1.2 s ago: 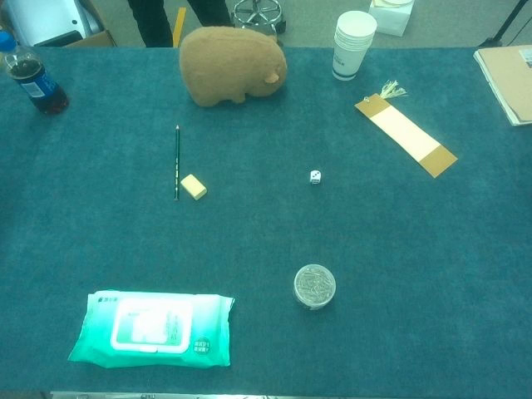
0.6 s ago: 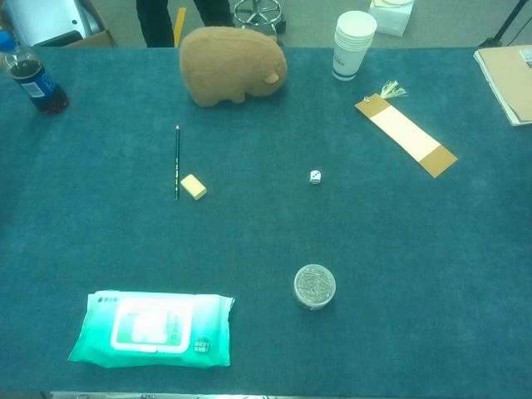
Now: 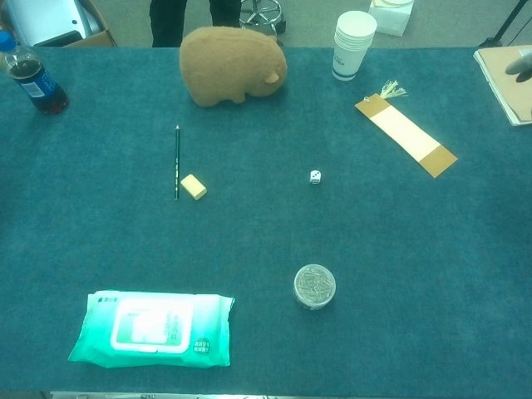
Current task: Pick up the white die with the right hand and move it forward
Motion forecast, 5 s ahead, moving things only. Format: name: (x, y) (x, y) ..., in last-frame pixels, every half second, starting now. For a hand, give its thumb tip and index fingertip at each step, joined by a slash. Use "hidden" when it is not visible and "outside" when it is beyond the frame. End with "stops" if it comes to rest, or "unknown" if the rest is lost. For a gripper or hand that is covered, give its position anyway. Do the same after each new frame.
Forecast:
right robot hand: (530, 108)/(507, 72) (477, 101)/(445, 72) (443, 86)/(400, 83) (397, 113)/(359, 107) (358, 138)/(323, 129) (337, 157)/(302, 149) (330, 170)/(299, 163) (330, 175)/(301, 169) (326, 179)/(298, 175) (332, 180)/(307, 177) (344, 175)/(320, 172)

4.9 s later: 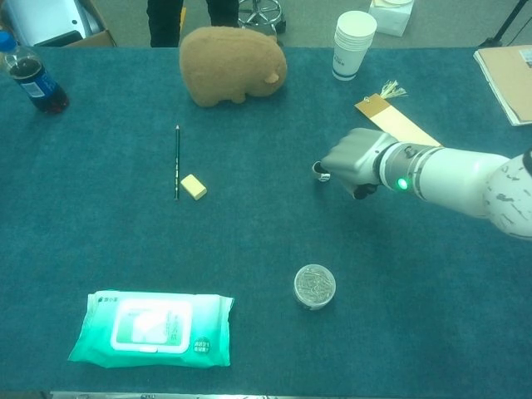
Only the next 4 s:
white die: (323, 175) (333, 173) (336, 173) (335, 174) (334, 172) (333, 171) (332, 165) stops
right robot hand: (341, 176)/(317, 173) (356, 171)/(332, 169) (356, 174)/(330, 171) (360, 178)/(334, 176) (361, 174)/(336, 174) (359, 170)/(335, 172) (357, 159)/(335, 158) (355, 145)/(332, 140) (442, 75)/(387, 44)

